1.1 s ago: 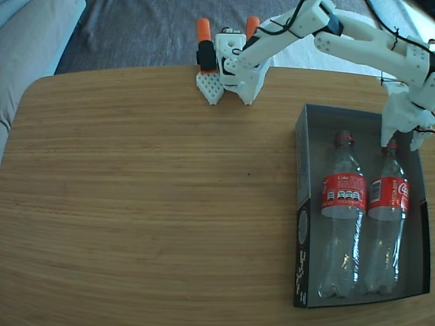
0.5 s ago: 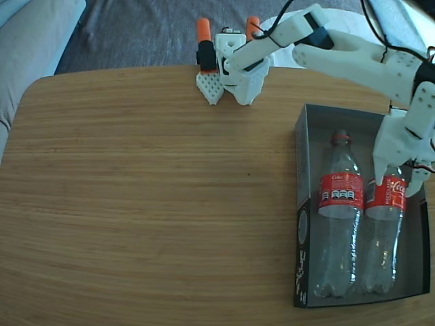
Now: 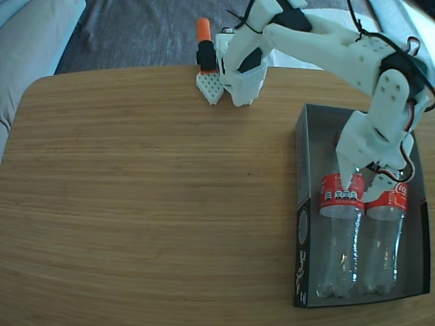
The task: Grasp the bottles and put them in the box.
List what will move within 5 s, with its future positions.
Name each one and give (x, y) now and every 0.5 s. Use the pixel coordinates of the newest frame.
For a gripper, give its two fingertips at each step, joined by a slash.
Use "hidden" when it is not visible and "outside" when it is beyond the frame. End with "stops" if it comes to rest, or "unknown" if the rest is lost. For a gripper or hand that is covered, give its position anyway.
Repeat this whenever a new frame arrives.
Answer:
gripper: (351, 189)/(360, 195) (331, 197)/(332, 198) (318, 199)/(318, 199) (308, 180)/(308, 181) (273, 161)/(274, 161) (260, 143)/(260, 143) (247, 135)/(247, 135) (237, 148)/(238, 149) (237, 155)/(237, 155) (228, 159)/(228, 159) (225, 160)/(225, 160)

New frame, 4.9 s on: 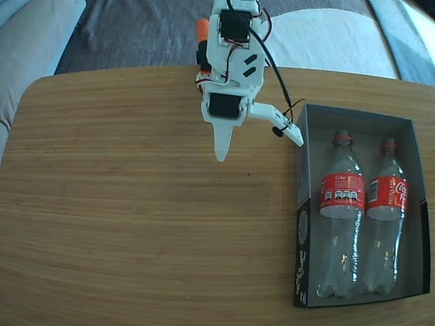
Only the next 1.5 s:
gripper: (225, 159)/(225, 159) (228, 157)/(228, 157) (241, 154)/(241, 155) (241, 154)/(241, 155)

